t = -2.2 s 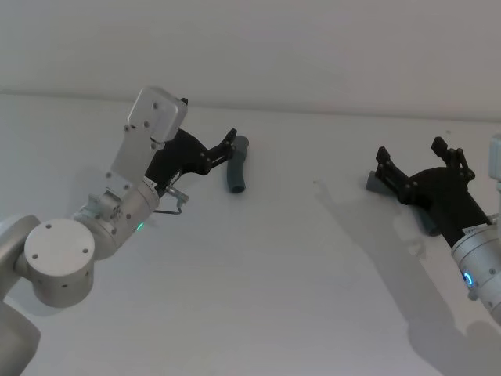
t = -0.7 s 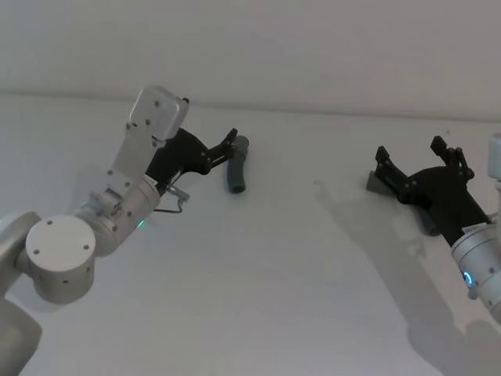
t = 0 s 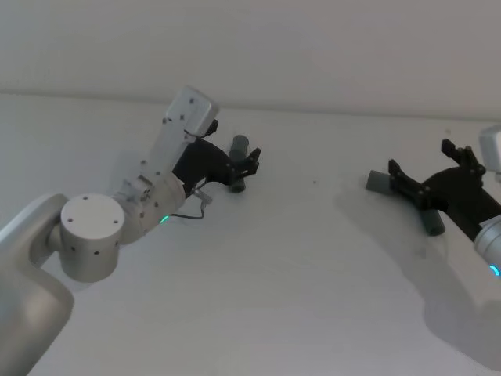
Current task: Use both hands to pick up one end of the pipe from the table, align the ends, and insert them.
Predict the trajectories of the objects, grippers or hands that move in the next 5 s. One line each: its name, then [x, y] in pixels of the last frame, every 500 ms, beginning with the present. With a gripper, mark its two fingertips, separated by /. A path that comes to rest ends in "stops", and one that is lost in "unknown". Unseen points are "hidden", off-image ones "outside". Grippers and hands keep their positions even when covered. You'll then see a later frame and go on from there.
robot's left gripper: [218, 124]/[258, 153] [212, 125]/[253, 151] [209, 127]/[252, 147] [213, 134]/[257, 149] [213, 137]/[257, 151] [214, 140]/[257, 153] [211, 140]/[253, 155] stops
robot's right gripper: [392, 163]/[443, 142] [417, 176]/[467, 154] [427, 186]/[475, 167] [426, 191]/[473, 173] [419, 197]/[465, 180] [413, 205]/[457, 188] [405, 209]/[448, 191] [402, 210]/[444, 192] stops

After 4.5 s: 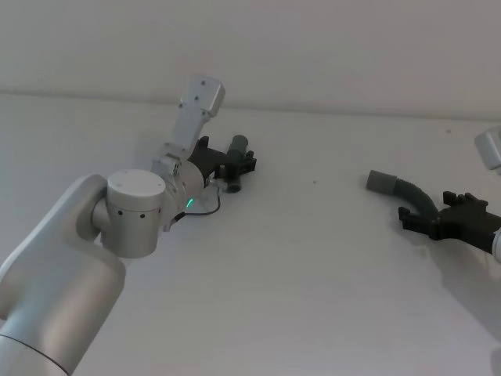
robot's left gripper: [208, 140]/[250, 156] [208, 140]/[250, 156] [208, 140]/[250, 156] [208, 140]/[250, 156] [208, 140]/[250, 156] [208, 140]/[250, 156] [212, 141]/[247, 154] [221, 145]/[238, 151] stops
robot's right gripper: [400, 211]/[443, 193] [400, 211]/[443, 193] [400, 211]/[443, 193] [400, 211]/[443, 193] [400, 211]/[443, 193] [400, 211]/[443, 193] [400, 211]/[443, 193] [400, 211]/[443, 193] [404, 208]/[437, 195] [415, 205]/[429, 199] [417, 204]/[427, 200]

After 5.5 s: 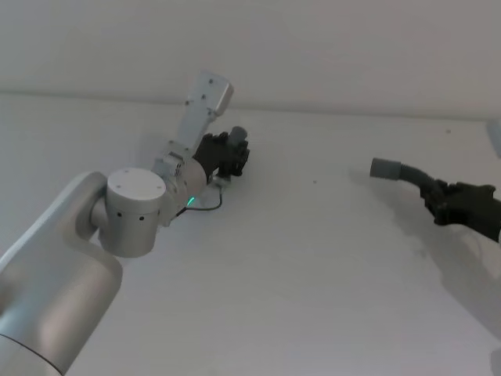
gray hose with white connector: [233, 149] [253, 139] [274, 140] [289, 144] [296, 146] [299, 143] [305, 156] [308, 167] [309, 171] stops
curved gray hose with socket: [413, 182] [433, 155] [439, 156] [439, 159] [437, 151] [426, 156] [416, 156] [411, 163] [413, 169] [424, 163] [421, 166]
robot's left gripper: [228, 137]/[244, 145] [253, 122]/[268, 133] [280, 122]/[292, 137] [302, 129]/[309, 149] [309, 132]/[314, 153] [309, 124]/[316, 144] [316, 139]/[320, 161] [320, 152]/[322, 174] [320, 156]/[323, 179] stops
robot's right gripper: [422, 188]/[433, 183] [447, 157]/[458, 151] [451, 160]/[462, 151] [452, 164]/[462, 155] [450, 153]/[460, 144] [438, 160]/[448, 151] [429, 160]/[439, 150] [424, 167]/[434, 156] [423, 175]/[433, 165] [438, 166]/[448, 156] [433, 171]/[443, 161]

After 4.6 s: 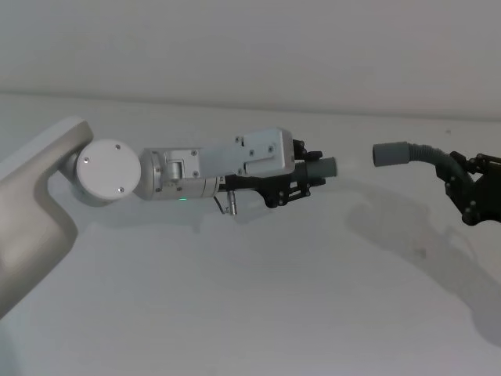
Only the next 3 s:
curved gray hose with socket: [427, 161] [420, 168] [414, 169] [412, 168] [410, 166] [406, 168] [403, 171]
robot's right gripper: [438, 166]/[449, 156] [431, 173]/[441, 163] [425, 174]/[435, 164] [421, 175]/[431, 165] [420, 169]/[430, 159] [415, 174]/[425, 164] [412, 178]/[421, 169]

